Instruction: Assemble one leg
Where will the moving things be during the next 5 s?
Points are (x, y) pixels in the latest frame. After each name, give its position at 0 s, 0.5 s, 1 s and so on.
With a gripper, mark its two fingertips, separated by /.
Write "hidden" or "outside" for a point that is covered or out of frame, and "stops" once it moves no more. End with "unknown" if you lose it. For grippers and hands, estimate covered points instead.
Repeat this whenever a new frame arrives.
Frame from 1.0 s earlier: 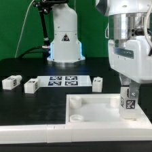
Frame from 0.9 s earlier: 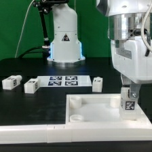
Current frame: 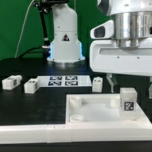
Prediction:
gripper: (119, 93)/(147, 96) (115, 96)/(145, 96) (117, 97)/(136, 96) (120, 96)/(134, 97) (123, 95)/(133, 98) (125, 95)/(132, 98) (121, 93)/(138, 100) (116, 96)/(144, 100) (113, 97)/(143, 98) (111, 98)/(140, 98) (119, 98)/(132, 98)

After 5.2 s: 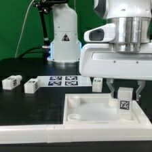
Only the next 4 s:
white table leg with tags: (125, 104) (126, 103) (125, 103) (126, 103) (126, 103) (126, 103) (126, 103) (118, 103) (111, 103)
white square tabletop: (100, 110) (102, 110) (101, 110) (101, 109) (101, 109) (101, 109) (101, 109) (96, 107) (90, 106)
gripper: (118, 98)/(132, 99) (121, 96)/(131, 99) (121, 96)/(130, 100) (114, 95)/(139, 100) (113, 96)/(143, 99) (112, 97)/(141, 97) (120, 97)/(133, 98) (113, 96)/(126, 99) (101, 95)/(111, 99)

